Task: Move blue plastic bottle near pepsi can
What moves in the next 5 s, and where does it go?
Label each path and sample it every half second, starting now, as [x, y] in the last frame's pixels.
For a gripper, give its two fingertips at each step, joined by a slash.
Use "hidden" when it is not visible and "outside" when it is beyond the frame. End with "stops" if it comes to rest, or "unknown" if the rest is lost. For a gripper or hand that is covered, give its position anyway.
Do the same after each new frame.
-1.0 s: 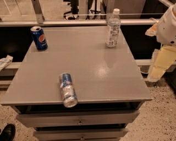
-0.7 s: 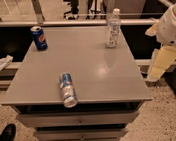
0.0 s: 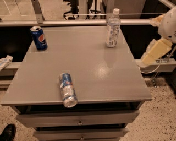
clear plastic water bottle: [113, 29] [113, 29] [113, 29] [113, 29] [113, 29] [113, 29] [113, 29] [113, 29] [111, 29] [109, 25] [104, 17]
robot gripper with yellow fingers: [142, 65]/[142, 59] [128, 51]/[129, 45] [113, 43]/[115, 37] [110, 42]/[113, 36] [107, 40]/[111, 34] [104, 38]/[108, 32] [102, 37]/[106, 30] [101, 35]/[105, 29] [101, 32]/[105, 27] [100, 27]/[103, 24] [94, 20]/[97, 16]

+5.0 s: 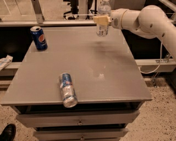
clear plastic water bottle: [104, 17] [94, 17] [84, 18] [62, 21] [52, 27] [48, 31] [48, 33] stops
robot gripper with yellow fingers: [94, 20]/[97, 16] [84, 20]/[88, 17] [75, 21]/[78, 17] [51, 24]/[55, 20] [41, 30]/[45, 26] [38, 34]/[41, 30] [38, 36]/[41, 31] [39, 37]/[42, 32] [38, 38]/[42, 32] [40, 41]/[44, 33] [46, 44]/[49, 35]

